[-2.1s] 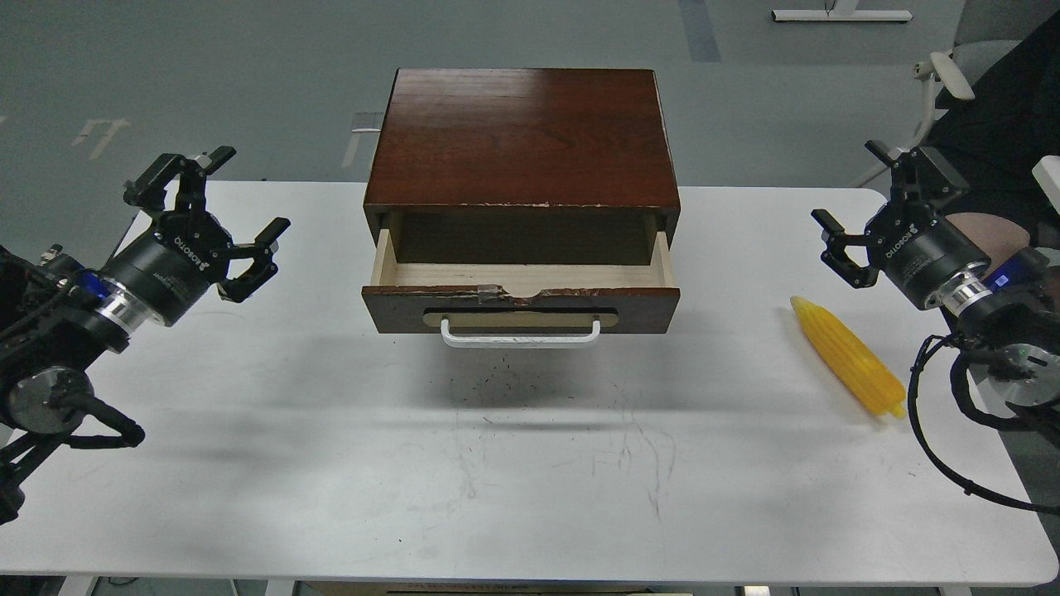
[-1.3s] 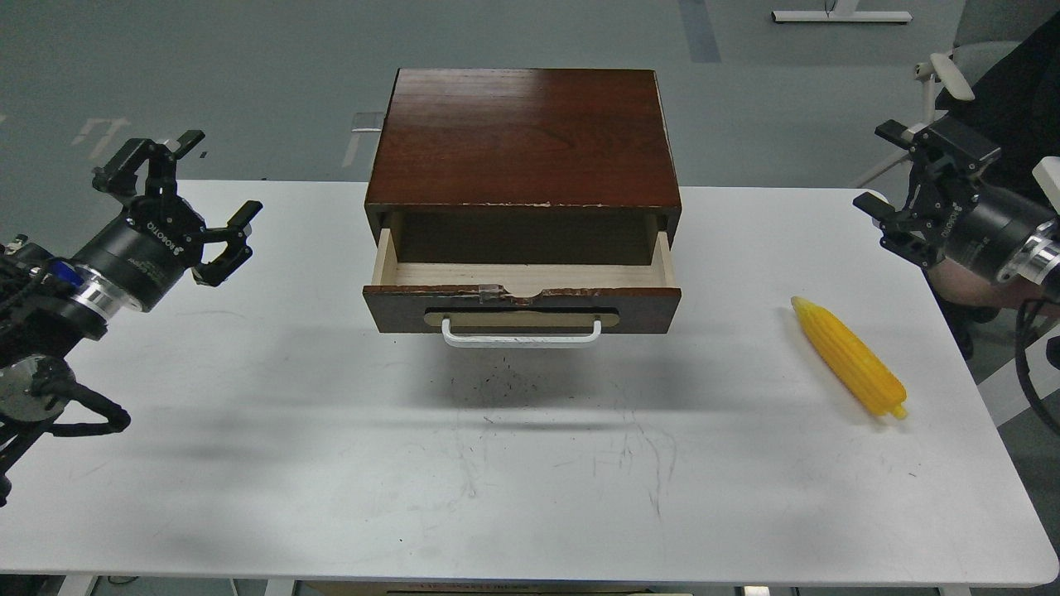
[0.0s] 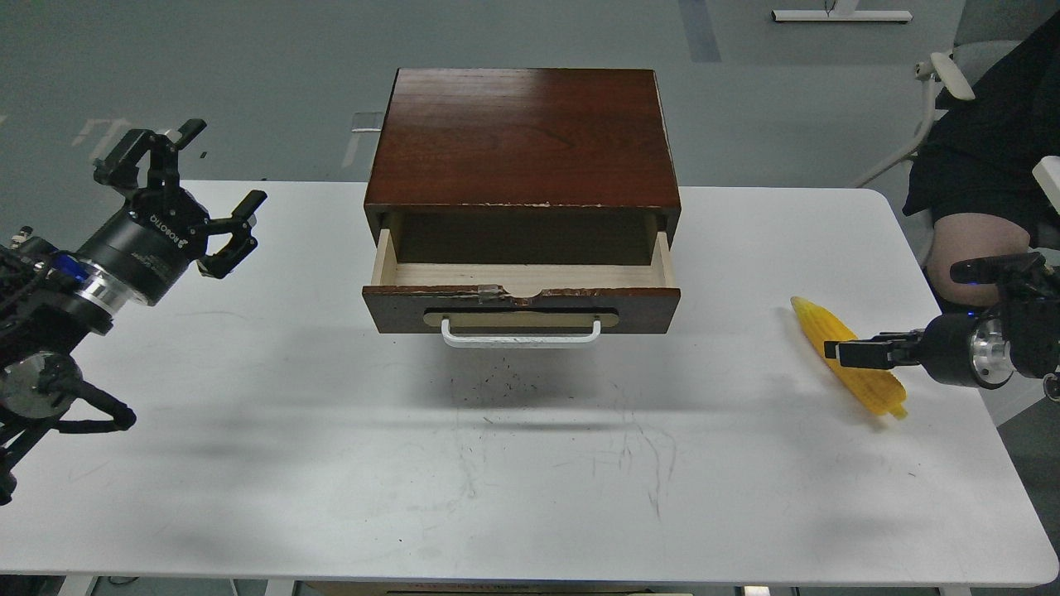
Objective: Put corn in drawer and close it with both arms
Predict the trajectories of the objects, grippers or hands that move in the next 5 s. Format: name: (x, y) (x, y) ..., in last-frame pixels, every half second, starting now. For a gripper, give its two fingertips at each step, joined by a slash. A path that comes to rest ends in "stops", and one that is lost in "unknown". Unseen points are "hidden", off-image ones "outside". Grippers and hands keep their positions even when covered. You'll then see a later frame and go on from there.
yellow corn cob: (850, 358) (848, 358) (818, 277) (725, 226) (618, 232) (511, 238) (521, 244) (538, 272) stops
robot's left gripper: (188, 117)/(251, 181) (195, 121)/(256, 185) (186, 114)/(248, 179) (179, 110)/(243, 175) (173, 107)/(236, 173) (167, 105)/(231, 171) (165, 104)/(229, 171) (166, 104)/(230, 170) (165, 87)/(231, 155) (188, 50)/(243, 124) (455, 100)/(462, 146)
robot's right gripper: (830, 350)/(879, 344) (837, 365)/(861, 361) (816, 285)/(826, 283) (673, 146)/(682, 141) (571, 210)/(573, 204) (543, 251)/(545, 239) (543, 272)/(550, 224) (532, 270)/(547, 200) (563, 39)/(616, 39) (837, 13)/(814, 86) (898, 143)/(869, 205)

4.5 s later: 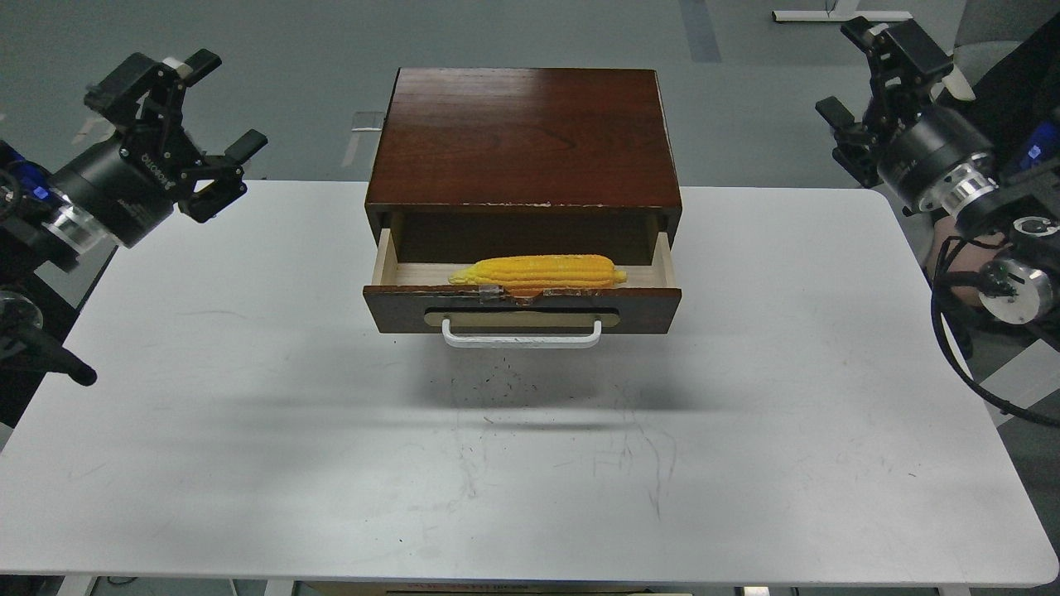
yellow corn cob: (538, 275) (538, 275) (538, 275) (538, 275) (538, 275) (538, 274) (538, 273) (538, 273) (535, 265) (536, 241) (536, 237)
wooden drawer with white handle: (522, 286) (522, 286) (522, 286) (522, 286) (522, 286) (521, 285) (520, 285) (520, 285) (519, 277) (520, 258) (520, 255)
robot's left gripper: (204, 47)/(255, 122) (482, 122)/(484, 160) (593, 345)/(593, 345) (542, 364)/(542, 364) (530, 356)/(530, 356) (527, 345)/(527, 345) (519, 342)/(519, 342) (523, 354)/(523, 354) (508, 337)/(508, 337) (489, 286)/(489, 286) (488, 289)/(488, 289)
robot's right gripper: (853, 28)/(825, 101) (896, 148)/(867, 210) (893, 157)/(864, 218) (892, 163)/(864, 224) (892, 164)/(864, 225) (891, 169)/(864, 229) (891, 170)/(864, 231) (891, 172)/(864, 233) (891, 174)/(864, 234) (891, 182)/(865, 242) (892, 189)/(866, 249)

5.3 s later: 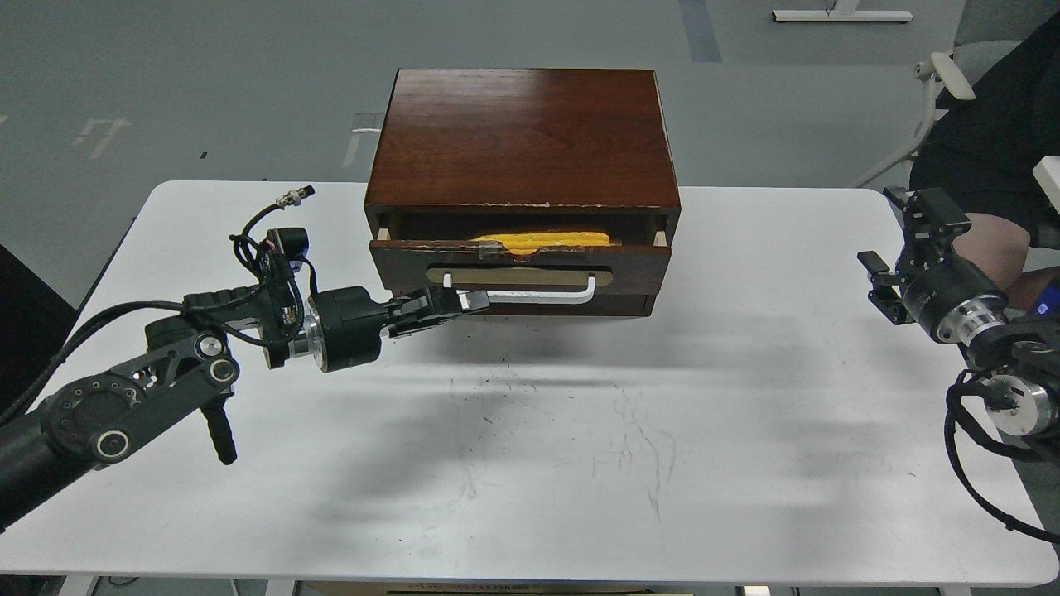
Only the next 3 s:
robot's left gripper: (489, 294)/(489, 294) (487, 297)/(487, 297) (466, 275)/(466, 275) (466, 262)/(466, 262) (477, 296)/(476, 298) (364, 149)/(388, 212) (282, 171)/(323, 233)
robot's right gripper: (892, 190)/(866, 249) (893, 190)/(867, 249) (893, 191)/(867, 251) (895, 197)/(869, 256) (897, 197)/(871, 256) (899, 175)/(867, 235) (859, 172)/(826, 231)

